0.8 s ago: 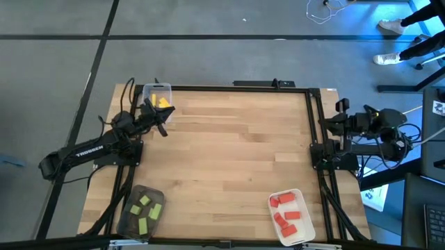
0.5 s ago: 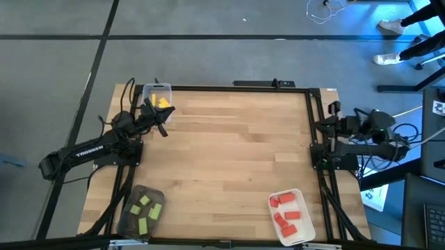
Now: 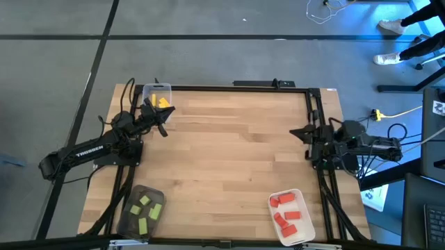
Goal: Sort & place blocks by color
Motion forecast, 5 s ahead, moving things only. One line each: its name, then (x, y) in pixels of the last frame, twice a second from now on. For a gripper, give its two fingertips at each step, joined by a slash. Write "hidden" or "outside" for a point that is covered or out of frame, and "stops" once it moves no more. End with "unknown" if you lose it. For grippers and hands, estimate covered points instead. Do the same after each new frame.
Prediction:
robot's right gripper: (289, 131)/(289, 131) (280, 135)/(280, 135) (280, 139)/(280, 139) stops

